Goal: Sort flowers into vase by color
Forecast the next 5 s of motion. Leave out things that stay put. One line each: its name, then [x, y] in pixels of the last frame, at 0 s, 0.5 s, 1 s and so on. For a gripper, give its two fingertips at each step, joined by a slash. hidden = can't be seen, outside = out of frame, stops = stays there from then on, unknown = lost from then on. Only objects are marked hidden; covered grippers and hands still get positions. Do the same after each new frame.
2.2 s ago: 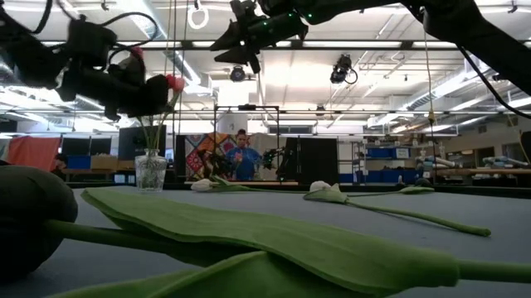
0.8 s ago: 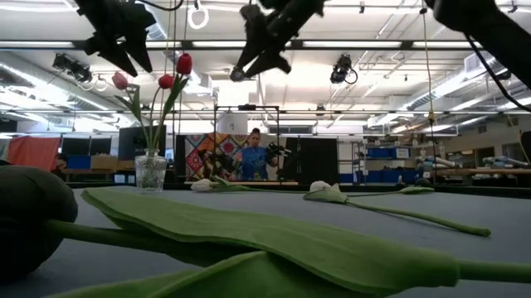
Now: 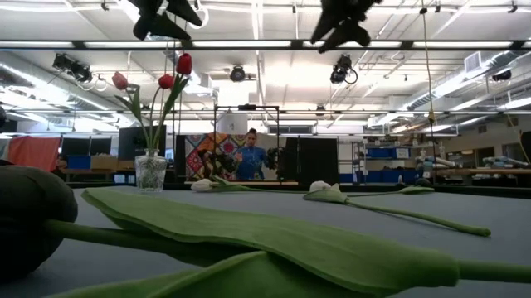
white tulip with thin stem: [402, 191] [402, 191] [402, 191] [402, 191] [402, 191] [403, 191] [395, 184] [349, 148] [295, 78] [285, 53] [284, 48]
robot's left gripper: [190, 39]/[201, 25] [212, 68]/[227, 51] [225, 86]/[245, 65] [225, 99]/[245, 80] [225, 101]/[245, 85] [225, 101]/[245, 85] [225, 102]/[245, 85] [230, 97]/[250, 78] [252, 61]/[269, 36] [264, 35]/[277, 8] [275, 9]/outside
robot's right gripper: [309, 43]/[317, 52] [320, 76]/[330, 90] [341, 145]/[355, 152] [388, 170]/[404, 173] [400, 184]/[413, 187] [403, 196]/[415, 198] [395, 189]/[396, 189] [346, 151]/[346, 151] [289, 74]/[289, 74] [275, 14]/[275, 15] [275, 8]/[274, 9]

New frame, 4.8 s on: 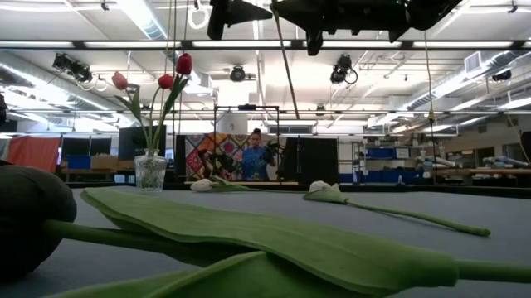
robot's left gripper: [271, 16]/outside [278, 0]/outside outside outside outside outside outside outside outside [3, 25]/outside [94, 27]/[104, 6]
robot's right gripper: [275, 8]/[275, 9] [274, 10]/[274, 15] [277, 23]/[278, 39] [279, 27]/[284, 43] [294, 12]/[300, 29] outside/[306, 15] outside/[304, 4] [292, 61]/[307, 89] [306, 114]/[323, 133] [281, 133]/[292, 146] [293, 141]/[301, 149]

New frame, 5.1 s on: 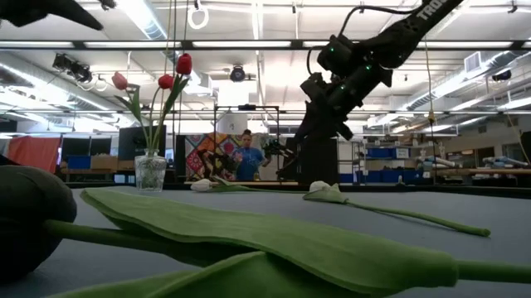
white tulip with pointed leaves: [234, 187] [234, 187] [234, 187] [234, 187] [247, 187] [264, 188] [282, 189] [286, 189] [284, 189] [281, 171] [263, 86]
robot's left gripper: [102, 29]/[114, 8] [158, 34]/[172, 14] [159, 40]/[174, 21] [161, 45]/[176, 27] [161, 46]/[177, 27] [162, 45]/[178, 26] [164, 48]/[179, 32] [166, 53]/[181, 37] [166, 53]/[181, 36] [167, 52]/[182, 36] [162, 35]/[173, 21]
robot's right gripper: [294, 139]/[301, 146] [276, 165]/[281, 168] [257, 179]/[261, 181] [270, 189]/[270, 191] [283, 195]/[283, 195] [325, 189]/[325, 190] [329, 192]/[329, 194] [312, 194]/[310, 194] [298, 193]/[297, 193] [293, 192]/[294, 192] [267, 92]/[267, 92]

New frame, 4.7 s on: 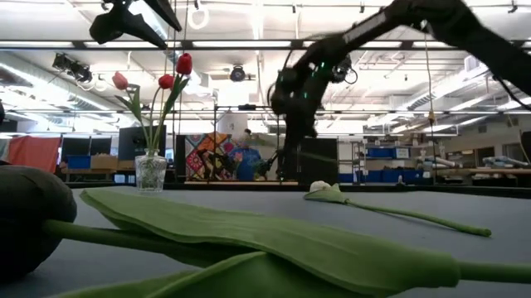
white tulip with pointed leaves: [278, 146] [251, 35] [254, 7] [253, 5] [229, 6] [173, 8] hidden hidden hidden hidden hidden
robot's left gripper: [167, 48]/[180, 32] [167, 17]/[176, 1] outside outside outside outside outside outside outside outside outside
robot's right gripper: [283, 153]/[283, 153] [252, 42]/[252, 42] outside outside outside outside outside/[252, 7] [271, 10]/[280, 21] [305, 18]/[313, 25] [334, 11]/[343, 17] [337, 8]/[346, 15]

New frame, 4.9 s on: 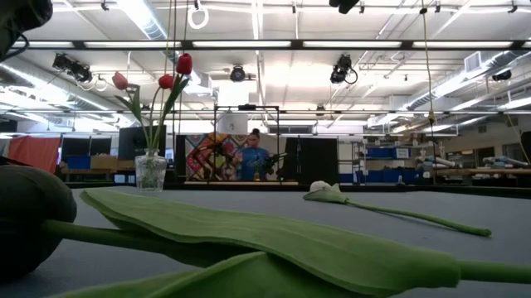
white tulip with broad leaf: [375, 207] [375, 207] [375, 207] [375, 207] [375, 207] [368, 206] [363, 206] [363, 207] [368, 206] [342, 139] hidden
robot's right gripper: [337, 8]/[346, 15] [342, 8]/[352, 15] [355, 68]/[384, 81] [345, 142]/[375, 147] [340, 188]/[367, 191] [318, 188]/[344, 194] [310, 185]/[335, 193] [312, 199]/[338, 206] [330, 212]/[333, 212] [294, 137]/[295, 138] [247, 27]/[247, 27]

